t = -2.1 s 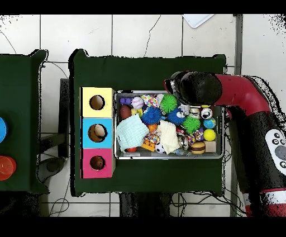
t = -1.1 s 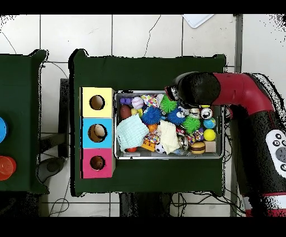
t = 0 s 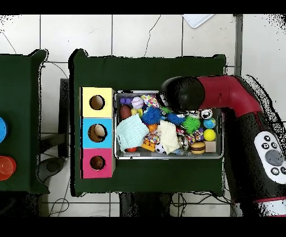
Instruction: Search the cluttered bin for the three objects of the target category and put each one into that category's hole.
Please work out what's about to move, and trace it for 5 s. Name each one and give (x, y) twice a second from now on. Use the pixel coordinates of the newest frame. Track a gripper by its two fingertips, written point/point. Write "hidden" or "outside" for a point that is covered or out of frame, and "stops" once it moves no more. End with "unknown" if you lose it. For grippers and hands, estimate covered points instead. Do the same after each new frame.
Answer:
gripper: (165, 96)/(174, 91) (161, 101)/(169, 96) (149, 98)/(158, 93) (138, 98)/(146, 92) (138, 97)/(142, 94) (144, 94)/(144, 94) (141, 85)/(141, 85) (139, 85)/(139, 85) (140, 94)/(140, 94) (138, 99)/(138, 99) (137, 104)/(137, 104)

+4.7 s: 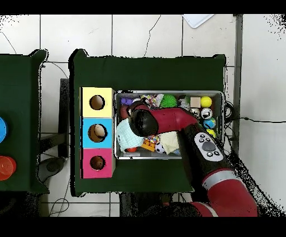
gripper: (137, 100)/(137, 100) (137, 108)/(137, 108) (139, 137)/(139, 137) (144, 142)/(144, 142) (144, 142)/(144, 142) (137, 127)/(144, 123) (134, 116)/(142, 111) (132, 100)/(140, 95) (132, 99)/(140, 95) (134, 109)/(142, 105) (136, 111)/(143, 107)

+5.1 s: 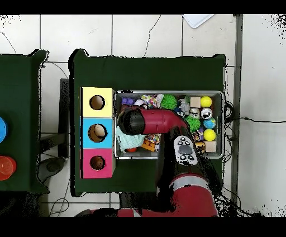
gripper: (136, 111)/(143, 108) (136, 113)/(143, 109) (134, 118)/(142, 114) (132, 122)/(140, 119) (133, 122)/(140, 119) (137, 120)/(138, 119) (137, 119)/(137, 119) (137, 118)/(137, 118) (130, 131)/(130, 131) (129, 132)/(129, 132) (134, 114)/(142, 110)

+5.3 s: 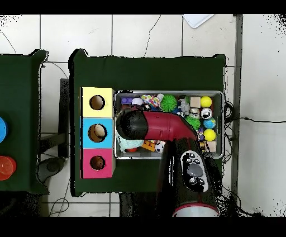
gripper: (136, 110)/(144, 106) (134, 114)/(142, 111) (132, 119)/(140, 116) (130, 123)/(138, 120) (130, 125)/(137, 122) (128, 124)/(135, 121) (128, 122)/(135, 119) (130, 120)/(137, 115) (131, 120)/(138, 116) (135, 119)/(142, 115) (140, 108)/(147, 104)

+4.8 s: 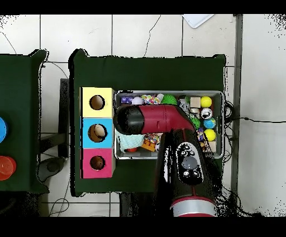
gripper: (138, 112)/(146, 108) (139, 106)/(147, 102) (136, 111)/(143, 107) (131, 114)/(138, 110) (131, 116)/(138, 112) (130, 117)/(137, 113) (131, 117)/(138, 113) (135, 115)/(135, 115) (135, 114)/(135, 114) (129, 122)/(129, 122) (124, 121)/(124, 121)

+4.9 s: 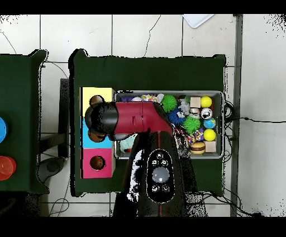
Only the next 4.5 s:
small yellow plush toy: hidden hidden (100, 140) (95, 164) (97, 181) (120, 190) hidden hidden hidden hidden
gripper: (126, 124)/(126, 124) (120, 125)/(120, 125) (103, 144)/(103, 144) (92, 170)/(92, 170) (93, 187)/(96, 186) (95, 185)/(103, 181) (95, 184)/(103, 180) (95, 184)/(103, 180) (95, 184)/(103, 180) (97, 183)/(105, 179)

